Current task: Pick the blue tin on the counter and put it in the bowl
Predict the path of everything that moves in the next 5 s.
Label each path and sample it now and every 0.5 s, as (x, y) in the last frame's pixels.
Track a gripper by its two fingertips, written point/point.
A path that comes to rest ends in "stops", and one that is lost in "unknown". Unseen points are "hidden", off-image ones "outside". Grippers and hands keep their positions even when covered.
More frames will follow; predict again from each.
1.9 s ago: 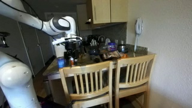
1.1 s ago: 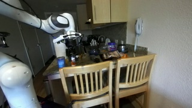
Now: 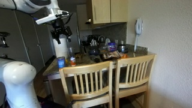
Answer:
gripper: (70, 41)/(61, 43) (69, 42)/(58, 43) (63, 54)/(53, 56) (63, 57)/(52, 58) (62, 60)/(51, 61) (63, 55)/(54, 57) (64, 53)/(56, 55) (65, 53)/(56, 55) (65, 56)/(56, 58) stops

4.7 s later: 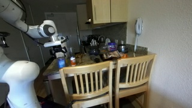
blue tin: (61, 62) (61, 62) (62, 62) (62, 62) (62, 62) (61, 62) (61, 62) (62, 62) (62, 61) (58, 42) (67, 26)
gripper: (65, 56)/(57, 58) (66, 55)/(58, 57) (66, 55)/(58, 58) (66, 56)/(58, 58) (66, 56)/(58, 58) (66, 60)/(58, 62) (66, 60)/(58, 62) (66, 60)/(59, 62) (66, 58)/(59, 60) (61, 39)/(54, 42) (68, 20)/(63, 25)

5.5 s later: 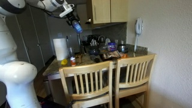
blue tin: (78, 28) (76, 31) (76, 34) (80, 35) (85, 36) (89, 37) (89, 40) (89, 46) (90, 47) (86, 41) (80, 32)
gripper: (80, 24)/(75, 28) (71, 30)/(65, 33) (79, 32)/(74, 34) (85, 33)/(80, 35) (87, 34)/(82, 36) (91, 35)/(87, 37) (92, 38)/(87, 40) (91, 44)/(87, 46) (92, 44)/(88, 47) (88, 41)/(84, 44) (82, 28)/(77, 31)

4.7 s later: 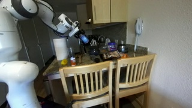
blue tin: (84, 39) (80, 31) (82, 29) (83, 30) (86, 32) (87, 34) (88, 36) (89, 39) (89, 41) (87, 43) (89, 42)
gripper: (86, 36)/(81, 39) (83, 28)/(78, 31) (84, 26)/(80, 29) (85, 27)/(81, 30) (88, 29)/(84, 32) (90, 31)/(85, 34) (92, 37)/(88, 39) (92, 38)/(87, 40) (91, 40)/(87, 41) (90, 42)/(86, 43) (92, 40)/(87, 42)

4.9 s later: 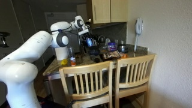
blue tin: (89, 42) (89, 43) (88, 40) (87, 38) (88, 37) (89, 38) (91, 41) (91, 44) (90, 44) (91, 46) (91, 46)
gripper: (92, 40)/(87, 42) (91, 40)/(87, 42) (90, 42)/(86, 43) (90, 36)/(85, 37) (90, 35)/(86, 37) (91, 36)/(86, 38) (93, 39)/(88, 41) (93, 42)/(88, 44) (92, 43)/(88, 44) (93, 44)/(89, 45) (94, 44)/(89, 46)

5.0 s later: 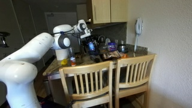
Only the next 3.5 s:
blue tin: (91, 46) (91, 48) (91, 49) stops
gripper: (94, 44)/(89, 46) (94, 44)/(89, 46) (94, 48)/(89, 49) (94, 50)/(89, 51) (94, 50)/(89, 51) (94, 51)/(88, 52) (94, 51)/(88, 52) (94, 46)/(89, 47)

